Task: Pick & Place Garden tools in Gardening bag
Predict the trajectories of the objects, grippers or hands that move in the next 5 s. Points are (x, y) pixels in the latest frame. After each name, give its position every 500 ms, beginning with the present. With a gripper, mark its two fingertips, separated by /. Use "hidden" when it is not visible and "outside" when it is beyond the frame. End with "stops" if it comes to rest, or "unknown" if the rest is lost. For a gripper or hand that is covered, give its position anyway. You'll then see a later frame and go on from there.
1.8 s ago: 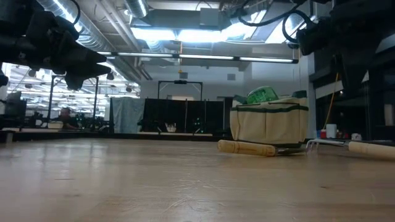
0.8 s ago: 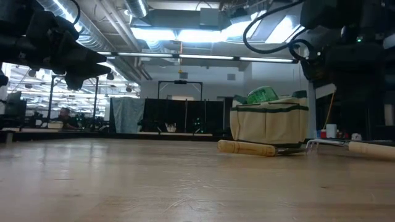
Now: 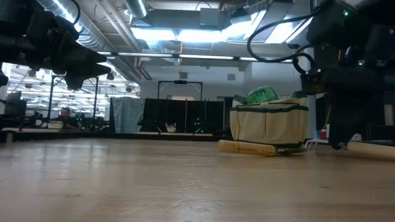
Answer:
wooden-handled hand rake: (360, 148) (358, 147) (355, 146) (352, 142) (341, 120) (330, 99) (310, 62) (285, 28) (260, 28) (236, 28) (262, 35)
robot's right gripper: (332, 146)/(336, 150) (330, 147)/(333, 149) (329, 146)/(330, 147) (327, 145)/(328, 146) (312, 132)/(312, 132) (284, 90)/(284, 90) (269, 53)/(269, 54) (251, 18)/(251, 19) (222, 2)/(222, 3) (219, 16)/(220, 16) (246, 31)/(246, 31)

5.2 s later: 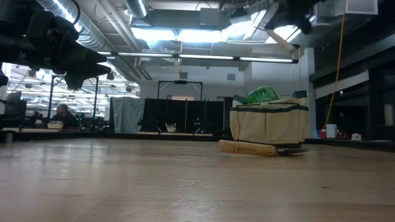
wooden-handled hand rake: (277, 39) (280, 62) (283, 84) (284, 89) (286, 106) (286, 106) (286, 106) (286, 106) hidden hidden hidden
robot's right gripper: (265, 29)/(265, 30) (274, 49)/(274, 50) (278, 75)/(279, 75) (276, 76)/(278, 76) (268, 73)/(273, 77) (257, 53)/(262, 65) (248, 46)/(252, 64) (244, 49)/(242, 73) (258, 78)/(251, 102) (256, 114)/(250, 130) (249, 138)/(239, 146)

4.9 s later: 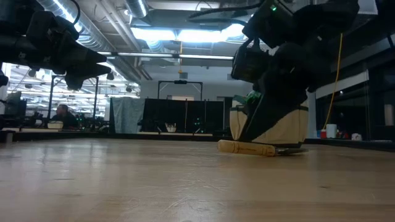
wooden-handled garden trowel: (259, 149) (263, 149) (264, 149) (267, 152) (257, 144) (240, 133) (205, 99) (172, 36) (168, 1) hidden hidden
robot's right gripper: (248, 136)/(239, 145) (268, 154)/(252, 156) (264, 149)/(246, 149) (275, 156)/(260, 154) (260, 156)/(256, 156) (224, 133)/(223, 135) (186, 94)/(187, 97) (158, 23)/(159, 28) outside outside outside

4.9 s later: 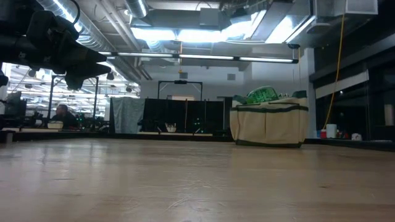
wooden-handled garden trowel: hidden hidden hidden hidden (276, 15) (275, 50) (275, 76) (276, 85) (281, 97) (286, 105) (286, 105)
robot's right gripper: outside outside outside outside (261, 11)/(262, 14) (264, 49)/(266, 51) (267, 76)/(270, 77) (265, 81)/(269, 82) (266, 85)/(273, 87) (255, 80)/(264, 86) (245, 61)/(251, 75)

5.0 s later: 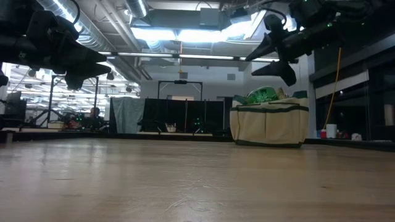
robot's right gripper: (245, 61)/(251, 75) (245, 60)/(251, 74) (247, 10)/(241, 31) outside/(266, 20) outside/(293, 7) (322, 2)/(307, 22) (330, 16)/(314, 34) (319, 45)/(308, 57) (336, 41)/(316, 53) stops

